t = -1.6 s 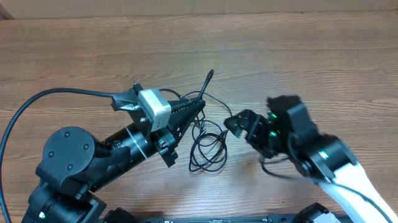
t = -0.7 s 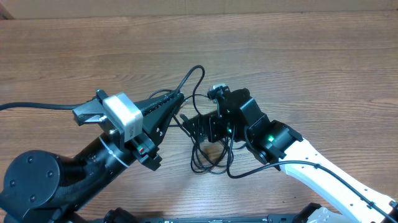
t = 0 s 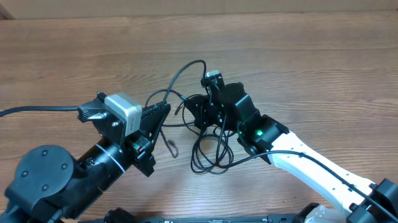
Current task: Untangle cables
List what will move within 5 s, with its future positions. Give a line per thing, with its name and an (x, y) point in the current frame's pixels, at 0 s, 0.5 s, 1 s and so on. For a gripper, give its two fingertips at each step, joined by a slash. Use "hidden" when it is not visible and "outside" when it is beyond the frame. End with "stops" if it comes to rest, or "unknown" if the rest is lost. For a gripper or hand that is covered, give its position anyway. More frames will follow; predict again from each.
short black cable: (184, 100) (199, 95) (210, 93) (212, 98) (213, 101) (214, 105) (213, 108) (216, 113) (220, 115) (255, 93) (322, 95)
robot's left gripper: (168, 105)/(168, 105) (165, 92)/(165, 92) (172, 83)/(172, 83) (191, 90)/(191, 90) (184, 99)/(184, 99) (195, 99)/(195, 99) (190, 107)/(191, 107) (198, 110)/(198, 110) (208, 115)/(208, 115) (168, 121)/(203, 122) (163, 121)/(199, 122)
robot's right gripper: (187, 102)/(187, 102) (199, 118)/(199, 118) (212, 130)/(212, 130) (203, 132)/(203, 132) (205, 127)/(205, 127) (200, 135)/(202, 133) (202, 131)/(202, 130) (202, 134)/(204, 131) (199, 132)/(199, 132) (235, 104)/(235, 104) (343, 61)/(343, 61)

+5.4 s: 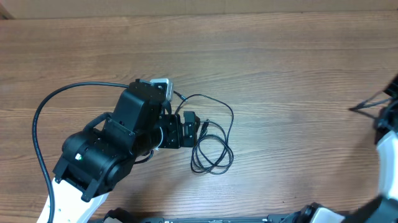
short black cable: (381, 103) (391, 116) (384, 124) (384, 134) (371, 138) (334, 118) (334, 101) (359, 87) (372, 98) (374, 101) (374, 101)
robot's right gripper: outside outside (389, 114)/outside outside (328, 102)/(341, 128) (294, 111)/(314, 126) (258, 117)/(277, 132) (367, 62)/(385, 87) (373, 98)/(372, 125) (303, 96)/(311, 113) (234, 111)/(258, 112)

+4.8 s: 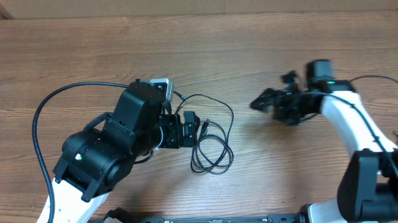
black cable with large USB plug: (207, 131) (207, 131) (207, 131) (206, 133) (205, 135) (207, 132) (226, 118) (238, 109) (237, 110) (234, 116) (235, 116)
long looped black cable: (200, 136) (200, 136) (200, 136) (200, 137) (198, 139) (198, 137) (206, 127) (213, 118) (214, 117) (211, 121) (212, 121)
robot's left gripper: (162, 121)/(198, 122) (162, 121)/(198, 122) (162, 121)/(198, 122) (162, 121)/(198, 122) (162, 121)/(198, 122) (162, 121)/(198, 122) (162, 120)/(198, 120) (188, 121)/(220, 117) (215, 129)/(221, 129) (219, 130)/(219, 130) (222, 126)/(229, 126)
robot's right gripper: (251, 106)/(272, 115) (220, 101)/(244, 96) (221, 109)/(236, 106) (223, 110)/(228, 108) (224, 118)/(228, 117) (221, 107)/(221, 107) (239, 83)/(239, 83) (245, 90)/(245, 90) (244, 91)/(244, 91) stops

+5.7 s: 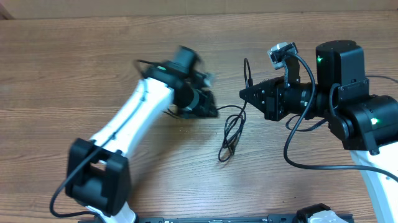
black cable with large USB plug: (237, 116) (236, 116) (227, 120) (218, 114) (191, 115) (149, 127) (187, 125) (215, 132) (203, 154) (196, 168) (196, 168)
long looped black cable: (213, 121) (214, 121) (204, 123) (178, 107) (144, 100) (109, 105) (144, 103) (179, 108) (172, 130) (168, 142) (168, 142)
robot's left gripper: (206, 114)/(216, 113) (216, 114)/(228, 116) (223, 130)/(223, 130) (167, 98)/(167, 98) (116, 89)/(116, 89) (79, 89)/(79, 88) (137, 94)/(137, 94) (169, 102)/(169, 102) (171, 96)/(171, 96) (142, 127)/(163, 121) (116, 169)/(148, 153)
robot's right gripper: (243, 94)/(243, 94) (243, 94)/(243, 94) (244, 95)/(244, 95) (296, 115)/(297, 115) (313, 111)/(313, 112) (332, 118)/(332, 118) (247, 109)/(255, 110) (217, 126)/(221, 122) (192, 149)/(194, 132) (200, 133)/(219, 116) (225, 140)/(251, 123)

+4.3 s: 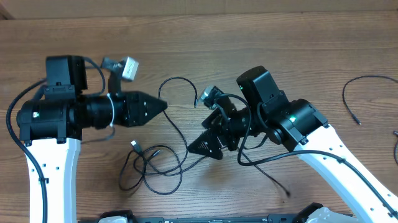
black cable with large USB plug: (196, 167) (196, 168) (196, 168) (195, 168) (195, 168) (195, 168) (196, 168) (195, 157) (190, 132) (184, 113) (178, 94)
long looped black cable: (168, 142) (168, 142) (168, 142) (168, 142) (168, 142) (168, 142) (168, 142) (169, 135) (177, 120) (190, 115) (204, 109)
robot's left gripper: (158, 106)/(165, 105) (125, 154)/(155, 141) (114, 176)/(142, 161) (138, 170)/(146, 164) (130, 147)/(151, 138) (98, 143)/(129, 129) (119, 157)/(141, 149) (140, 154)/(140, 154) (158, 85)/(158, 85) (162, 64)/(162, 64) (151, 50)/(151, 50)
robot's right gripper: (191, 147)/(204, 125) (218, 137)/(242, 119) (228, 138)/(256, 123) (236, 133)/(266, 119) (238, 134)/(269, 121) (239, 136)/(270, 125) (239, 134)/(270, 126) (238, 132)/(270, 126) (233, 118)/(263, 118) (196, 111)/(225, 113) (187, 87)/(217, 80)

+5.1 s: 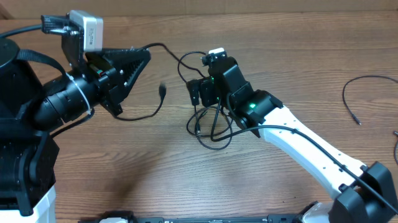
black cable with large USB plug: (177, 90) (169, 87) (174, 87) (258, 38) (278, 43) (298, 48) (307, 48) stops
long looped black cable: (207, 108) (207, 108) (207, 108) (207, 108) (207, 108) (207, 108) (207, 108) (207, 108) (207, 108) (214, 108) (249, 106)
robot's left gripper: (148, 54)/(148, 54) (143, 53)/(143, 53) (155, 63)/(155, 64) (129, 72)/(161, 71) (147, 75)/(177, 73) (153, 78)/(184, 77) (152, 80)/(184, 79) (154, 97)/(183, 92) (134, 111)/(167, 103) (131, 112)/(164, 104) (131, 112)/(164, 104)
robot's right gripper: (191, 84)/(220, 75) (187, 93)/(212, 67) (200, 67)/(200, 66) outside outside (288, 17)/(290, 17) (282, 39)/(309, 43) (267, 53)/(294, 59) (217, 106)/(236, 93) (216, 113)/(225, 104) (260, 121)/(260, 121)

